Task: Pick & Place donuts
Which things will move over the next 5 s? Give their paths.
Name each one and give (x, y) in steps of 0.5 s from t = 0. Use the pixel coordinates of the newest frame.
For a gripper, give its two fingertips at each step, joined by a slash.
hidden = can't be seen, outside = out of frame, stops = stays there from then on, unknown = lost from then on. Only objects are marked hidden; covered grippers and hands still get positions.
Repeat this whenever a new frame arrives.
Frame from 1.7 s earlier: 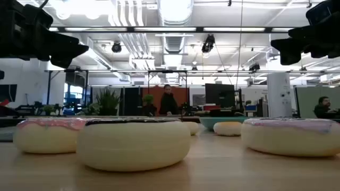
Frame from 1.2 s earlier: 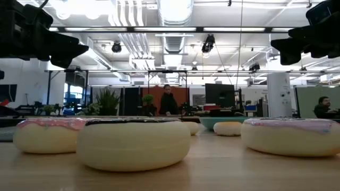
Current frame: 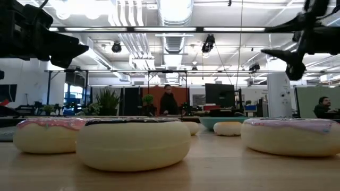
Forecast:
yellow-iced donut: hidden hidden hidden hidden hidden hidden hidden hidden hidden (260, 104) (238, 108)
robot's right gripper: (263, 34)/(261, 52) (262, 42)/(262, 58) (251, 54)/(256, 68) (265, 87)/(280, 88) (282, 106)/(297, 103) (282, 116)/(293, 112) (287, 120)/(293, 118) (290, 125)/(295, 124) (287, 122)/(287, 122) (258, 99)/(258, 99) (236, 102)/(237, 102)

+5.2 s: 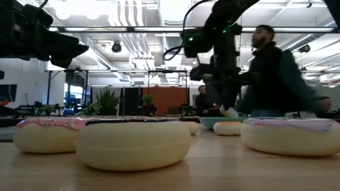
pink-iced donut: hidden hidden hidden hidden hidden hidden hidden hidden (277, 92) (258, 108) (243, 115)
robot's right gripper: (228, 111)/(228, 111) (215, 110)/(222, 109) (233, 87)/(228, 90) (311, 86)/(297, 88) outside outside outside outside (307, 82)/(306, 82) (249, 110)/(250, 110) (235, 114)/(237, 114)

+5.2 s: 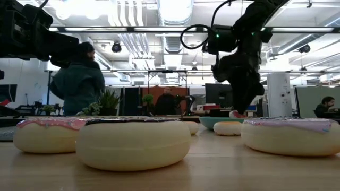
red-iced donut: hidden hidden hidden hidden hidden hidden hidden (250, 45) (234, 47) (223, 41) (215, 36)
robot's left gripper: (85, 52)/(78, 47) (85, 52)/(78, 47) (85, 52)/(78, 47) (85, 52)/(78, 47) (85, 52)/(78, 47) (85, 52)/(78, 47) (85, 52)/(78, 47) (85, 52)/(78, 47) (86, 31)/(78, 21) outside (102, 49)/(102, 36)
robot's right gripper: (238, 110)/(241, 113) (237, 105)/(241, 106) (293, 78)/(280, 81) (307, 107)/(288, 105) (315, 121)/(295, 118) (315, 136)/(301, 132) (310, 93)/(310, 93) (240, 36)/(240, 36) (228, 37)/(228, 37) (221, 38)/(221, 39) (216, 32)/(216, 32)

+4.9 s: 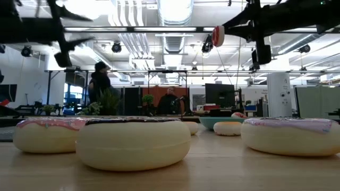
red-iced donut: (218, 36) (204, 37) (200, 22) (200, 27) (201, 30) (202, 33) (203, 100) (229, 115) (246, 115) hidden hidden
robot's left gripper: (98, 41)/(97, 28) (136, 33)/(140, 22) (168, 27)/(175, 19) (186, 26)/(194, 22) (198, 26)/(206, 21) (194, 33)/(202, 31) (197, 38)/(197, 38) (182, 67)/(182, 67) (158, 81)/(162, 78) (135, 76)/(139, 72) (133, 73)/(138, 69)
robot's right gripper: (216, 32)/(216, 32) (202, 33)/(202, 34) (200, 19)/(200, 20) (204, 20)/(203, 25) (203, 23)/(203, 28) (203, 22)/(203, 27) (203, 16)/(202, 21) (244, 29)/(247, 34) (253, 73)/(262, 74) (245, 102)/(252, 100) (248, 119)/(254, 118)

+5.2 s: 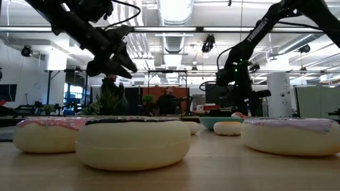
red-iced donut: hidden hidden hidden (245, 97) (262, 101) (260, 107) (256, 107) (246, 99) (244, 97) hidden hidden
robot's left gripper: (132, 75)/(137, 71) (132, 75)/(136, 71) (131, 76)/(136, 71) (130, 77)/(135, 73) (130, 77)/(135, 73) (130, 77)/(135, 73) (156, 64)/(159, 57) (206, 76)/(209, 66) (237, 97)/(243, 88) (225, 115)/(232, 108) (190, 85)/(195, 80)
robot's right gripper: (247, 120)/(252, 119) (246, 118)/(251, 117) (244, 123)/(248, 123) (246, 107)/(246, 107) (268, 99)/(268, 99) (264, 113)/(269, 114) (258, 108)/(265, 109) (243, 98)/(254, 102) (246, 98)/(257, 102) (259, 96)/(269, 99) (267, 86)/(272, 90)

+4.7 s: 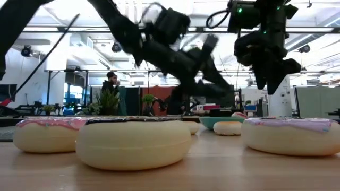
red-iced donut: hidden hidden hidden hidden hidden hidden (244, 106) (213, 59) (208, 51) stops
robot's left gripper: (224, 95)/(230, 88) (163, 86)/(168, 81) (138, 83)/(143, 78) (137, 85)/(142, 80) (137, 86)/(142, 81) (136, 86)/(141, 81) (136, 87)/(141, 82) (156, 57)/(158, 51) (187, 59)/(193, 51) (198, 55)/(206, 48) (201, 53)/(207, 47)
robot's right gripper: (262, 90)/(270, 94) (266, 98)/(269, 101) (262, 102)/(265, 104) (265, 117)/(268, 117) (253, 115)/(259, 115) (257, 128)/(262, 127) (240, 109)/(240, 109) (211, 55)/(211, 55) (202, 50)/(202, 51) stops

